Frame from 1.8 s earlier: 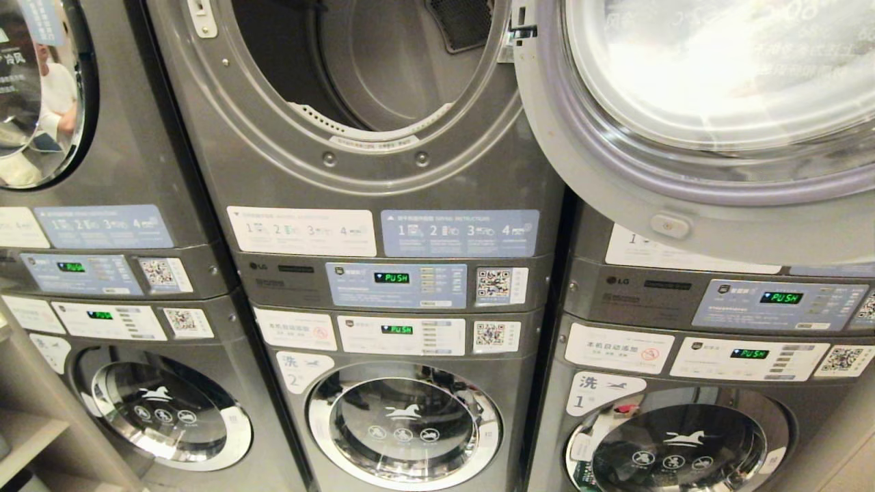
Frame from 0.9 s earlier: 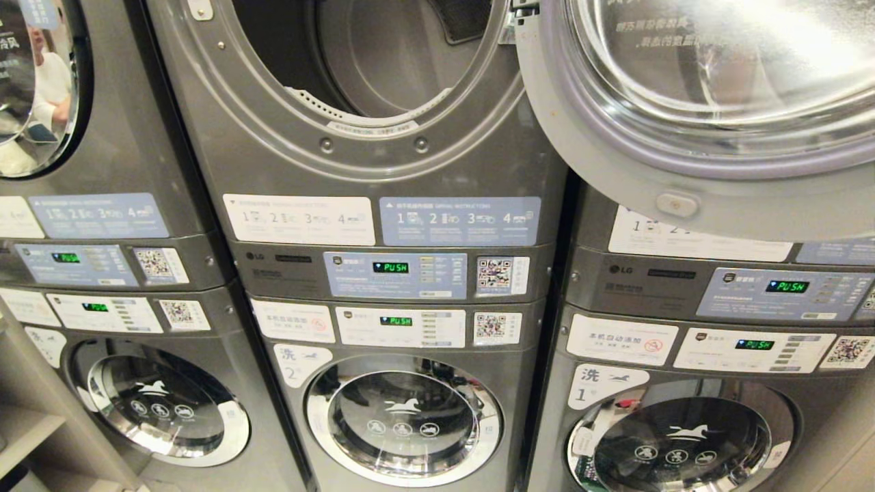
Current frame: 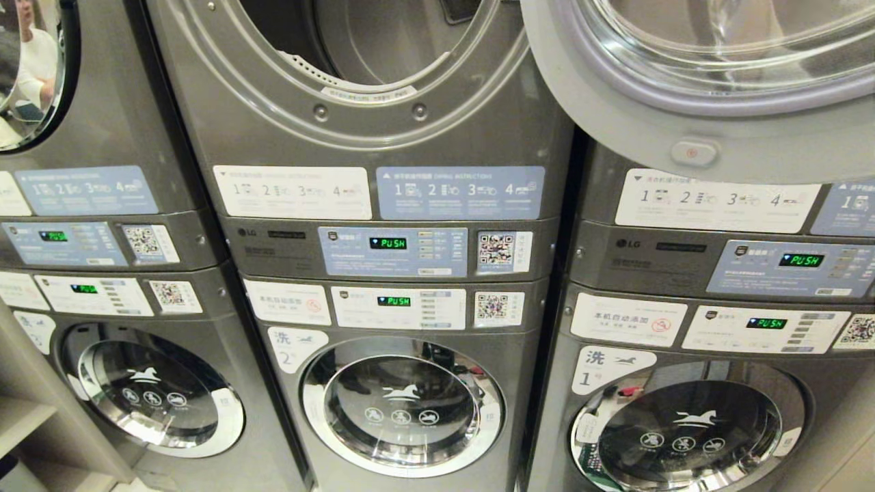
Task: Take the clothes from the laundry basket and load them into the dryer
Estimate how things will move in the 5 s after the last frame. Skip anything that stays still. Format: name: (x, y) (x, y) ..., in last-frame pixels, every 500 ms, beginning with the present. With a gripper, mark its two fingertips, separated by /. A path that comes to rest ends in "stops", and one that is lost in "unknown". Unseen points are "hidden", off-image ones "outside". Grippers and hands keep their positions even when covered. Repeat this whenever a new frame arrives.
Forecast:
white cloth garment: hidden hidden hidden hidden hidden hidden hidden hidden (688, 487) (661, 483) (658, 482)
green laundry basket: hidden hidden hidden (667, 480) (680, 474) (693, 468) (697, 466) (684, 463) (626, 449) (608, 443) (608, 442)

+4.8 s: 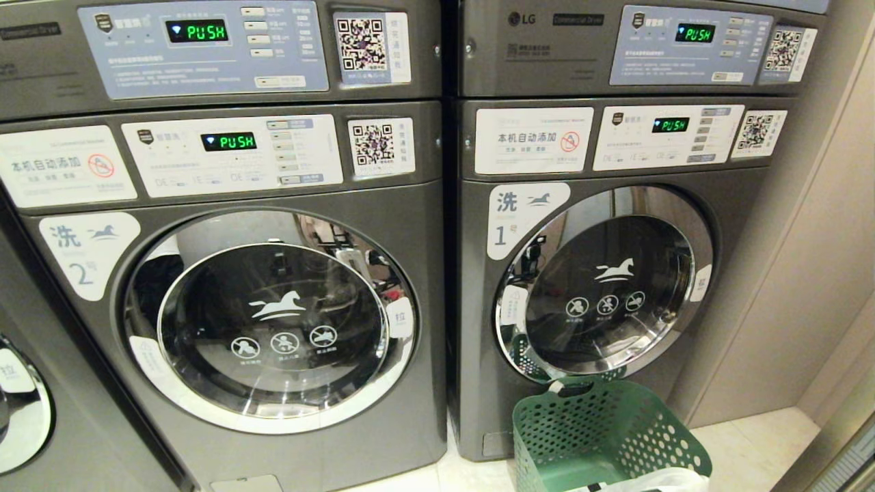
white cloth garment: (659, 482) (656, 481) (659, 473) (662, 467) (667, 458) (674, 447) (682, 437) (688, 431) stops
green laundry basket: (607, 443) (608, 440) (612, 431) (617, 419) (624, 405) (633, 391) (643, 379) (651, 372) stops

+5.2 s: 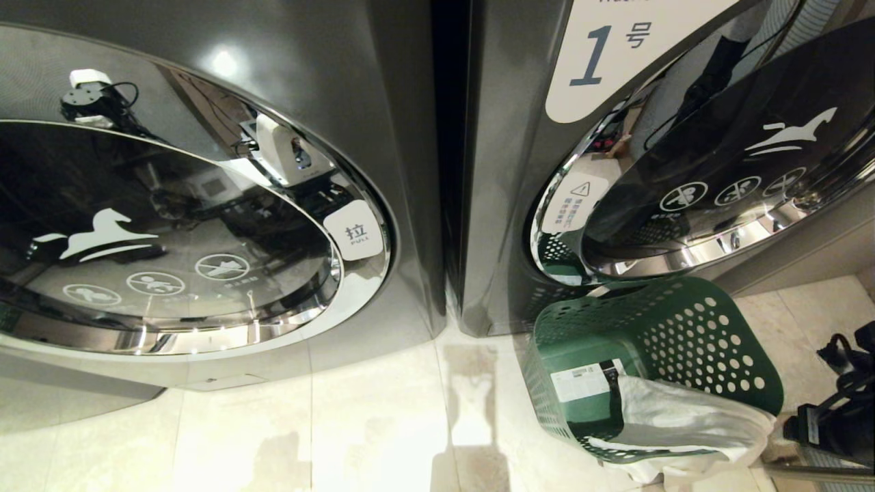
white cloth garment: (689, 429) (689, 429) (689, 429) (689, 429) (689, 432) (688, 438) (687, 444) (702, 442) (729, 434) (758, 422) (788, 409)
right gripper: (768, 436)/(779, 417) (741, 408)/(752, 397) (716, 402)/(727, 392) (697, 408)/(708, 398) (685, 415)/(695, 406) (686, 426)/(694, 417) (687, 436)/(692, 428) (709, 433)/(713, 425) (745, 422)/(748, 414) outside outside

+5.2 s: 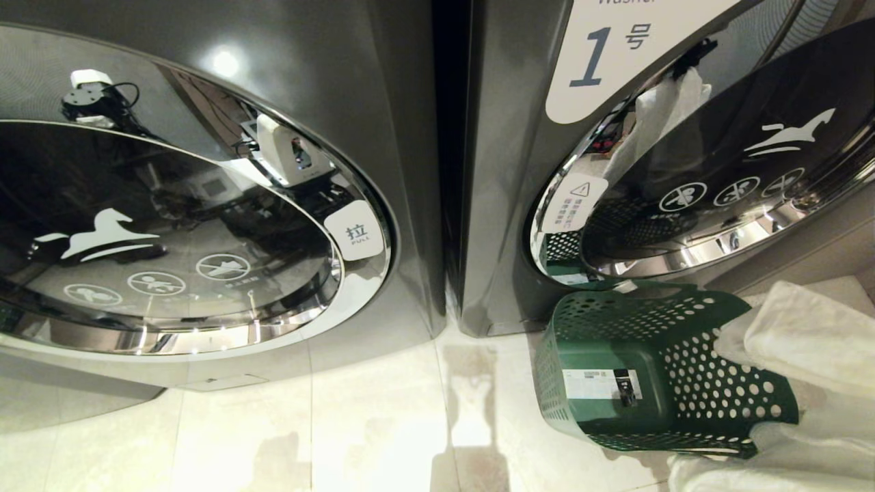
white cloth garment: (800, 403) (778, 431) (757, 456) (756, 457) (759, 456) (759, 456) (758, 456) (757, 458) (759, 463) (763, 470) (766, 476)
green laundry basket: (664, 370) (664, 370) (664, 369) (664, 369) (664, 369) (664, 369) (663, 370) (658, 373) (648, 386) (639, 403) (631, 420)

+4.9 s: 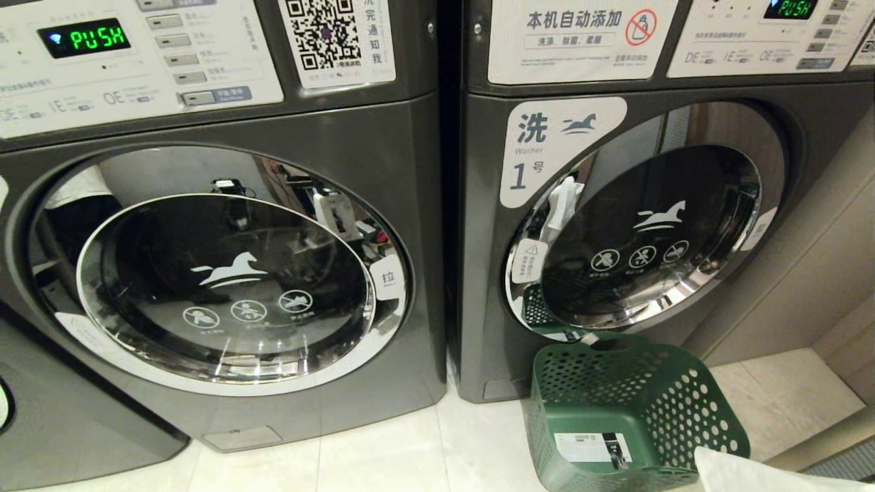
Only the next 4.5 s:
white cloth garment: (766, 476) (764, 479) (755, 485) (733, 489) (730, 489) hidden hidden hidden hidden hidden
green laundry basket: (632, 418) (627, 433) (623, 444) (621, 450) (630, 450) (716, 466) (766, 480) (768, 478) (794, 478) (811, 477)

